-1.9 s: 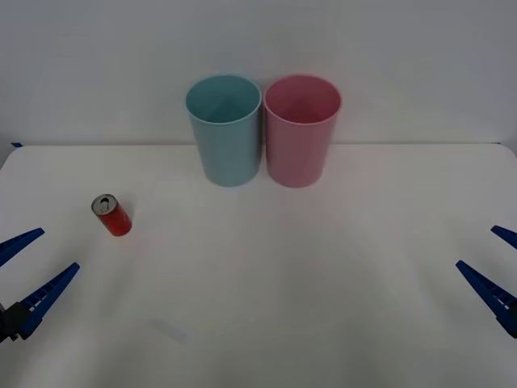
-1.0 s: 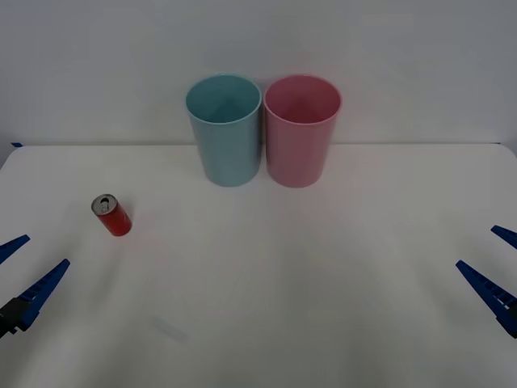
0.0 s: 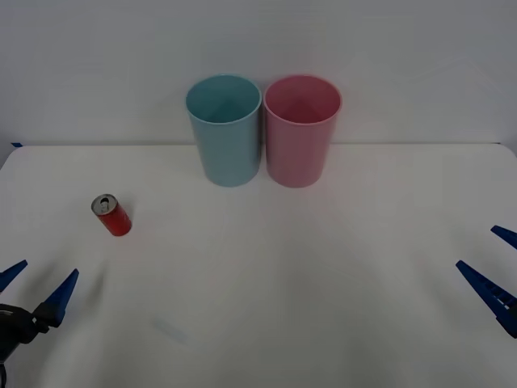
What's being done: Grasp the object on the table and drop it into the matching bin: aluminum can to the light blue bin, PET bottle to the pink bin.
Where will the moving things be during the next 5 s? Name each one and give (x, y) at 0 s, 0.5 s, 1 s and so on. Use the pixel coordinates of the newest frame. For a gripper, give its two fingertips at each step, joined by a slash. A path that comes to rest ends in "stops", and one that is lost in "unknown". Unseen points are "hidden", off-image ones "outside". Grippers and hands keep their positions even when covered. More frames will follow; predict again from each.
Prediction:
red aluminum can: (111, 215) (111, 215) (111, 215) (111, 215) (111, 215) (110, 215) (105, 213) (100, 212) (91, 197) (81, 166) (95, 118)
robot's left gripper: (73, 272)/(26, 264) (94, 263)/(50, 259) (111, 245)/(69, 243) (124, 227)/(85, 225) (136, 213)/(97, 212) (138, 207)/(101, 207) (122, 207)/(116, 207) (115, 207)/(113, 207) (100, 191)/(96, 191) (91, 157)/(88, 156) (106, 107)/(104, 107)

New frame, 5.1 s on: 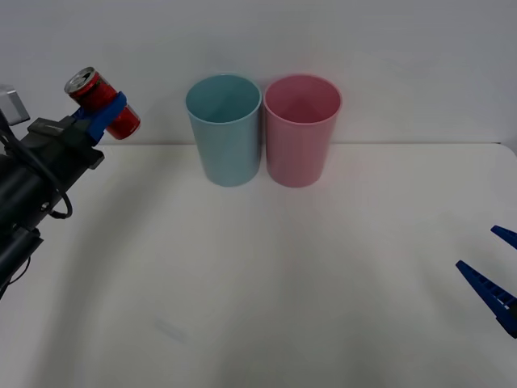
red aluminum can: (103, 103) (148, 74) (186, 56) (207, 48) hidden hidden hidden hidden hidden hidden hidden
robot's left gripper: (117, 93)/(114, 93) (166, 62)/(163, 62) (199, 49)/(197, 48) (221, 41)/(218, 41) (231, 44)/(208, 38) (232, 53)/(194, 44) (200, 76)/(162, 65) (137, 117)/(97, 102) (69, 179)/(25, 156) (18, 246)/outside (20, 283)/outside

